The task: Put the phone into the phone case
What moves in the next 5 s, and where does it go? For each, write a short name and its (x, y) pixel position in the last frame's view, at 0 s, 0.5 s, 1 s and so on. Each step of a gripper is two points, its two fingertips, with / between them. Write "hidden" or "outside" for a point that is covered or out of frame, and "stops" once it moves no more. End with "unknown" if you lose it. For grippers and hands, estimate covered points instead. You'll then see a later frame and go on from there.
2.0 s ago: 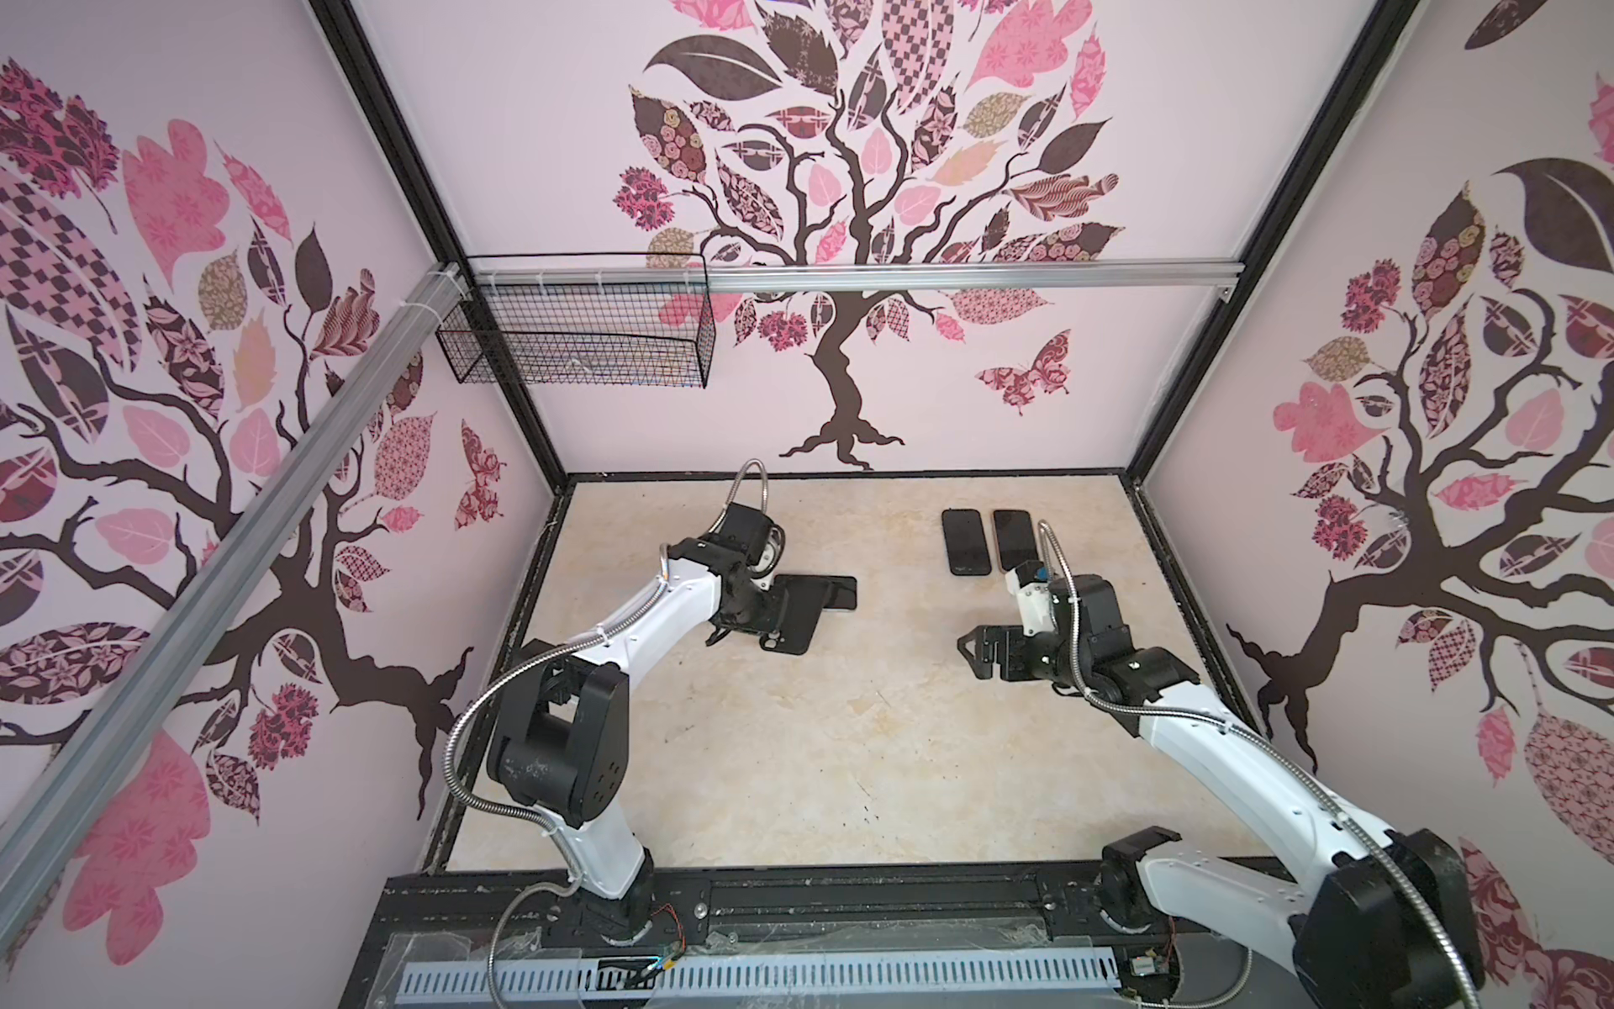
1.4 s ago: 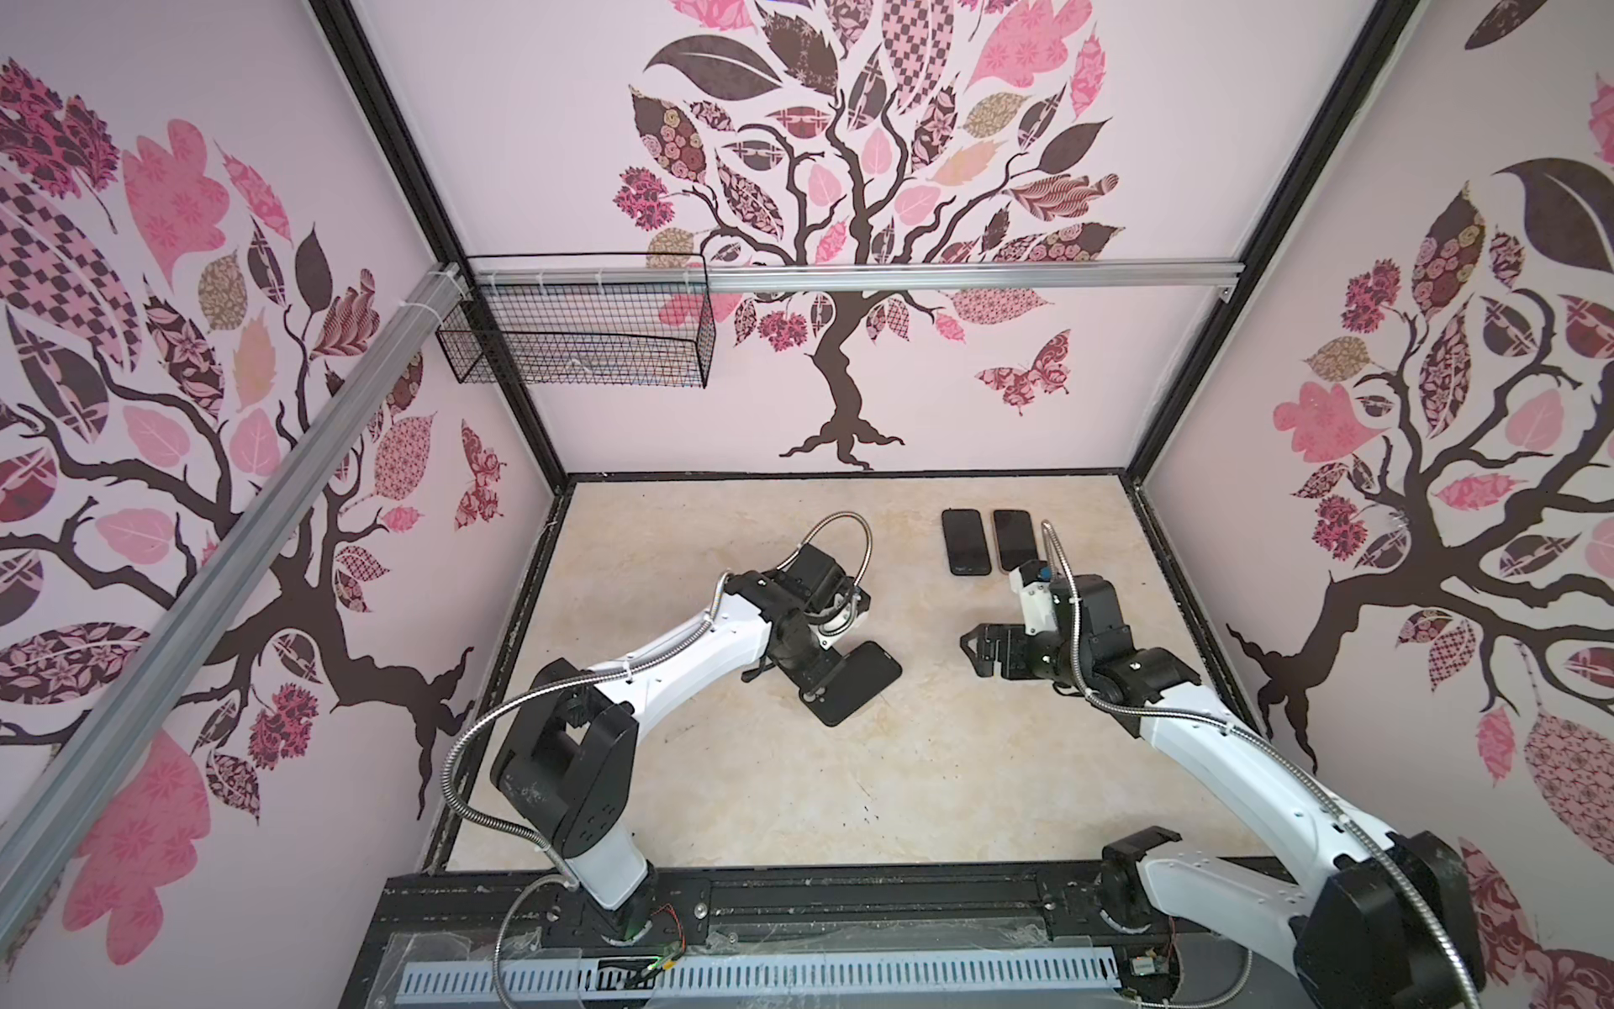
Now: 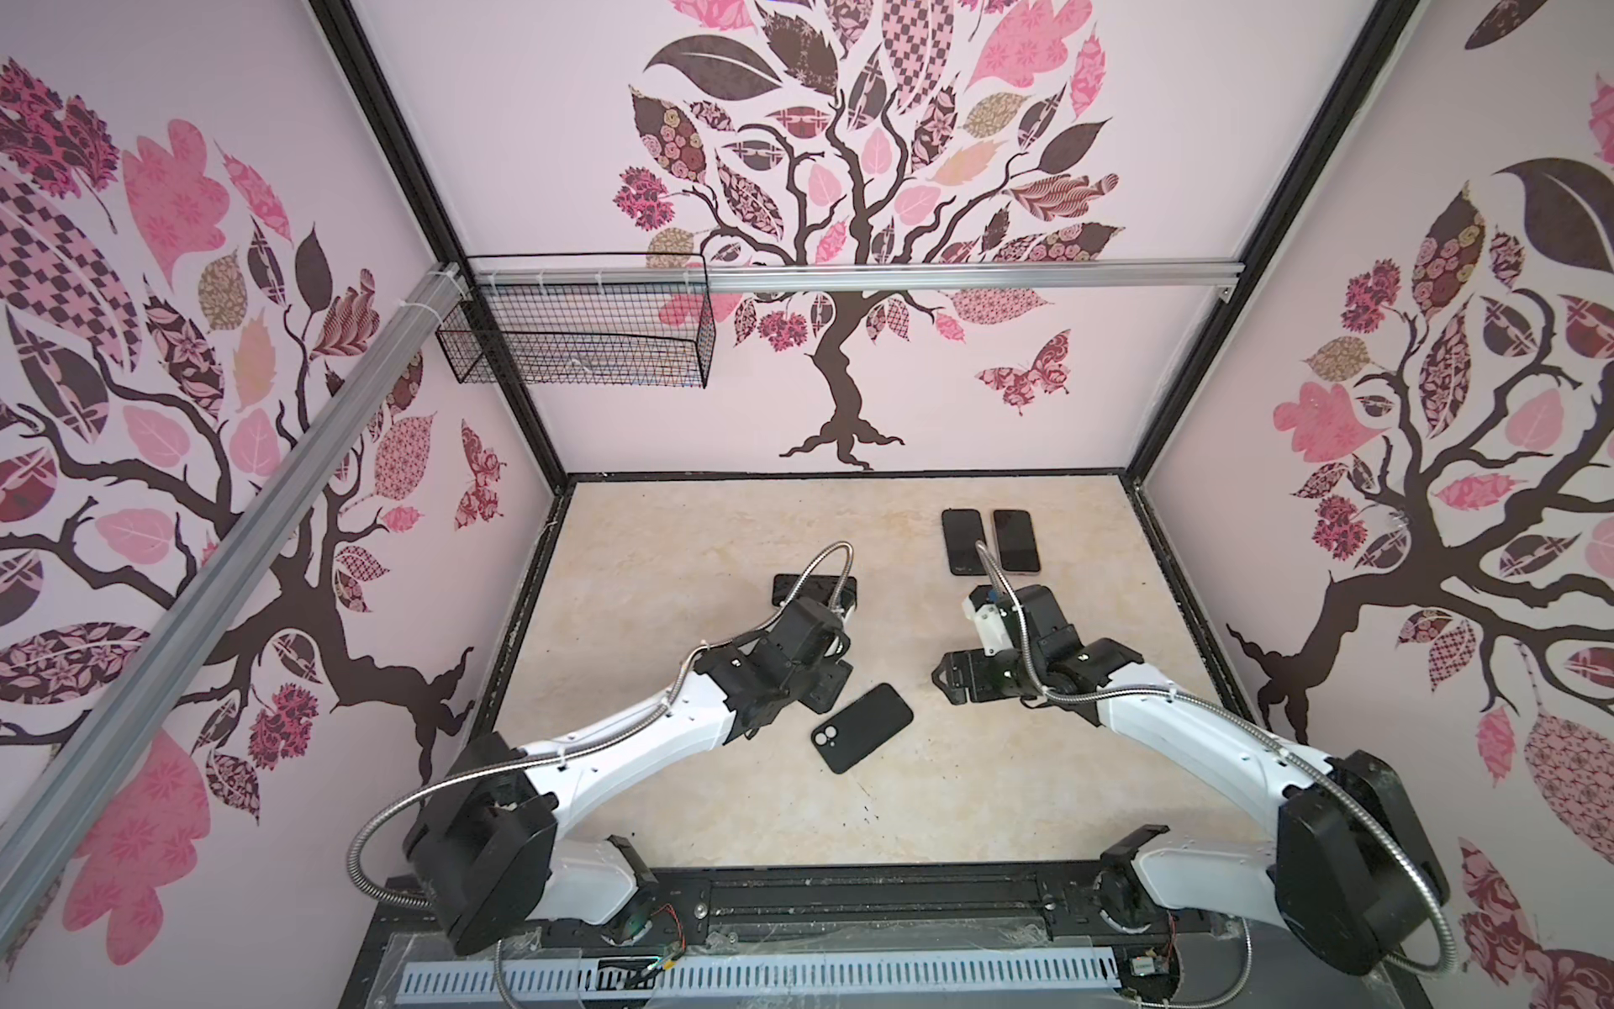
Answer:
black phone case: (863, 726) (863, 726) (863, 726) (864, 725) (866, 723) (873, 719) (886, 719) stops
left gripper: (842, 686)/(817, 704) (796, 676)/(771, 697) (763, 684)/(740, 701) (744, 693)/(724, 705) (730, 674)/(724, 704) (720, 654)/(727, 702) (723, 658)/(731, 706) (727, 661)/(734, 709) (729, 661)/(736, 711) (719, 658)/(730, 712) (713, 664)/(725, 720)
right gripper: (933, 671)/(948, 699) (904, 684)/(921, 703) (895, 686)/(911, 702) (894, 686)/(908, 700) (899, 690)/(909, 703) (910, 695)/(916, 707) (927, 700)/(932, 713) (928, 696)/(936, 713) (909, 669)/(923, 697) (881, 634)/(902, 670) (836, 613)/(864, 644)

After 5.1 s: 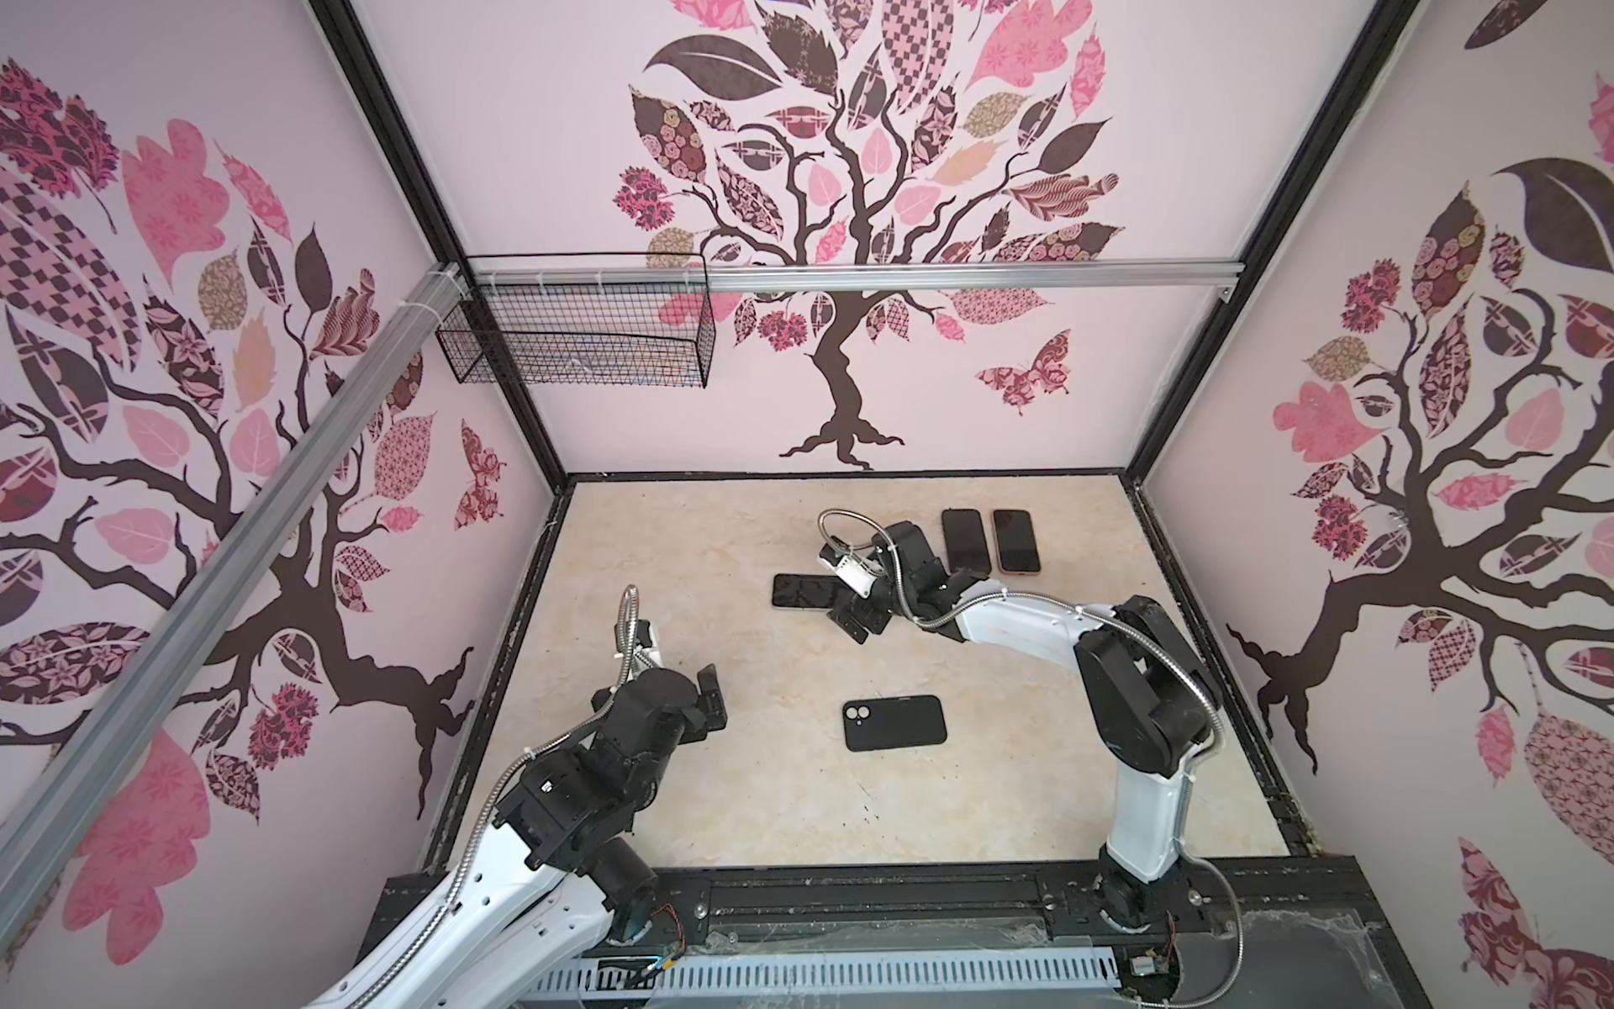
black smartphone: (815, 590) (815, 590) (815, 590) (812, 593) (808, 595) (822, 617) (835, 623) (852, 628) (873, 636) (875, 641) (873, 658)
left gripper: (711, 666)/(724, 721) (704, 673)/(717, 729) (699, 676)/(711, 734) (699, 676)/(711, 734) (699, 676)/(711, 734) (705, 676)/(718, 732) (744, 674)/(746, 726) (784, 671)/(777, 716) (830, 679)/(820, 701) (835, 648)/(832, 658) (847, 652)/(843, 665)
right gripper: (830, 613)/(860, 641) (824, 606)/(855, 626) (817, 610)/(847, 626) (815, 610)/(845, 623) (812, 610)/(840, 623) (825, 632)/(853, 647) (837, 643)/(865, 658) (857, 651)/(885, 671) (878, 663)/(908, 691) (883, 671)/(915, 706) (881, 686)/(917, 719)

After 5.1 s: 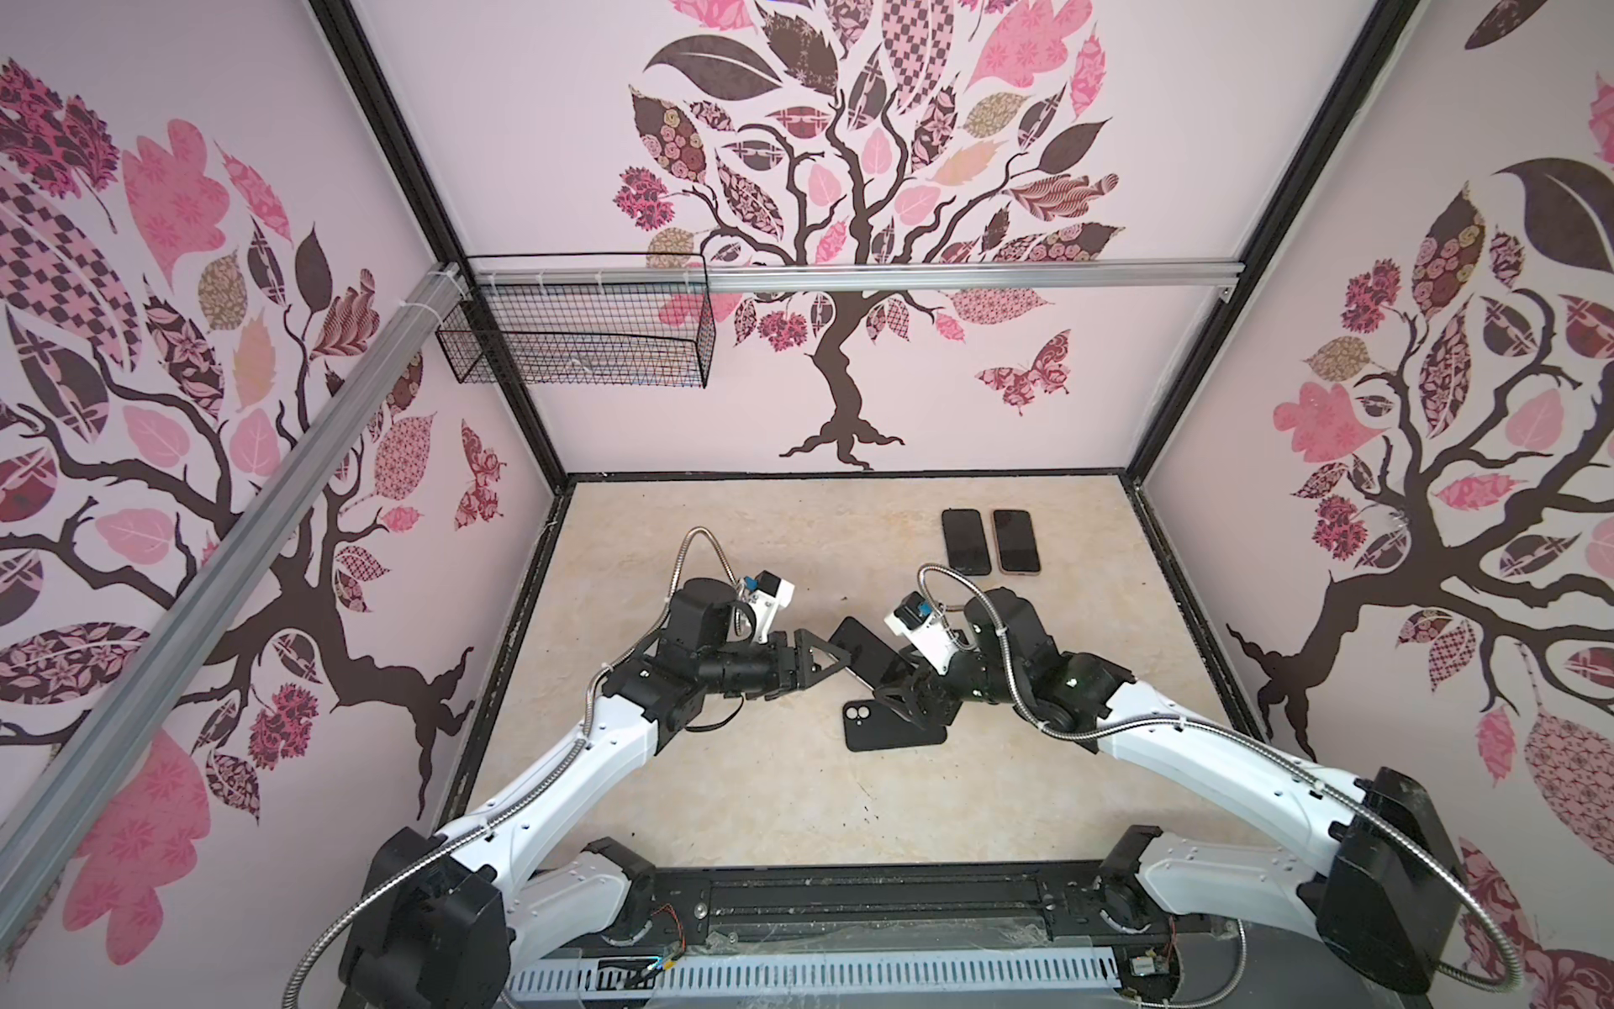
black smartphone: (873, 661) (871, 665) (873, 663) (873, 654) (861, 646) (855, 636) (857, 628) (859, 622) (862, 622) stops
left gripper: (850, 653)/(845, 666) (844, 651)/(841, 662) (842, 651)/(840, 658) (841, 642)/(839, 650) (823, 637)/(823, 645) (815, 633)/(815, 641) (816, 627)/(816, 635) (815, 622)/(815, 631) (818, 624)/(818, 632) (817, 623)/(817, 633) (797, 643)/(799, 653)
right gripper: (880, 689)/(918, 721) (878, 694)/(916, 725) (880, 696)/(915, 726) (889, 696)/(923, 732) (906, 675)/(919, 708) (910, 668)/(913, 679) (909, 657)/(909, 667) (906, 647)/(906, 657) stops

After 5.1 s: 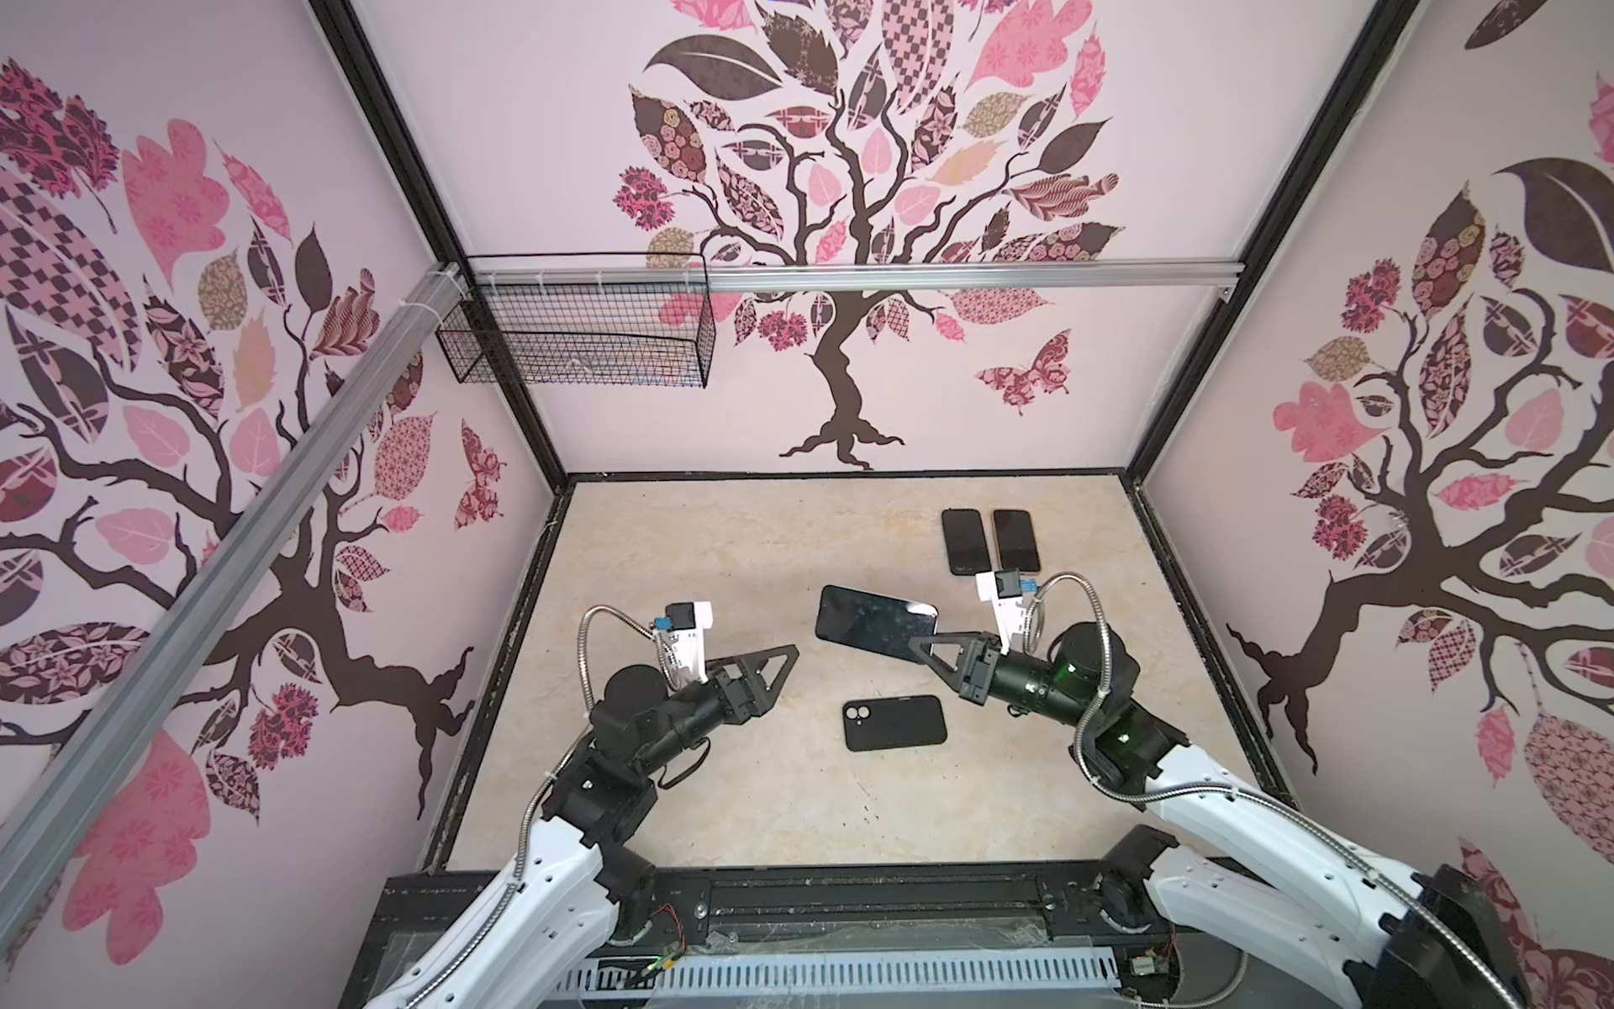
black smartphone: (875, 626) (923, 653) (918, 693) (904, 702) (897, 707) (893, 713) (888, 716) (885, 716) (879, 717) (872, 719) (862, 721)
left gripper: (794, 646)/(797, 656) (789, 676)/(789, 686) (820, 709)/(820, 717) (830, 705)/(830, 715) (833, 710)/(833, 719) (835, 714)/(835, 721) (835, 719)/(835, 728) (832, 728)/(830, 736) (830, 725)/(827, 735) (826, 719)/(824, 729) (817, 718)/(815, 728)
right gripper: (910, 636)/(913, 646) (951, 658)/(953, 668) (944, 691)/(946, 702) (930, 696)/(933, 706) (928, 697)/(930, 707) (926, 701)/(928, 711) (921, 704)/(923, 714) (918, 704)/(921, 714) (912, 704)/(915, 714) (907, 705)/(910, 715) (897, 709)/(900, 719)

